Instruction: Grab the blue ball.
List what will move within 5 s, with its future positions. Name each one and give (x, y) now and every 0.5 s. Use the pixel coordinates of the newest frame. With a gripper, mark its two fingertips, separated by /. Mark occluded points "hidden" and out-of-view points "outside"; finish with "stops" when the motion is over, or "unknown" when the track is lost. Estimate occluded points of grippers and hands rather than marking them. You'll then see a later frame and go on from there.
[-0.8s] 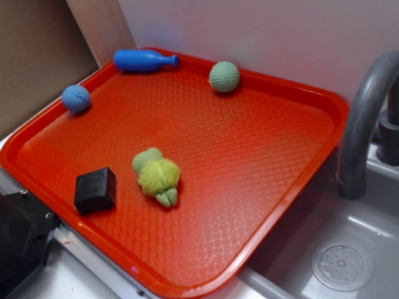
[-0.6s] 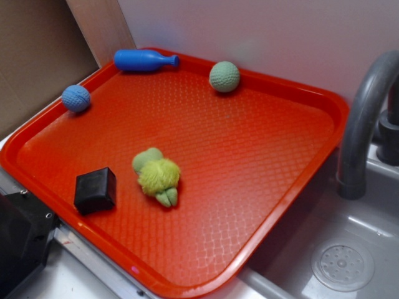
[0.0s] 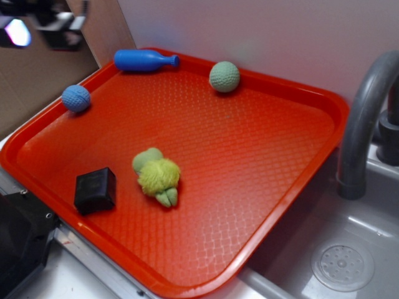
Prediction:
blue ball: (76, 98) (76, 98) (76, 98) (76, 98) (76, 99) (77, 99) (79, 99) (74, 94) (62, 73) (60, 55) (57, 38)
robot's right gripper: (24, 42)/(65, 45) (48, 73)/(90, 61) (51, 88)/(91, 77) (51, 88)/(91, 77) (56, 94)/(90, 85) (66, 94)/(84, 90) (72, 94)/(83, 91) (66, 94)/(78, 92) (52, 63)/(65, 61) (53, 64)/(65, 62) (67, 3)/(79, 1)

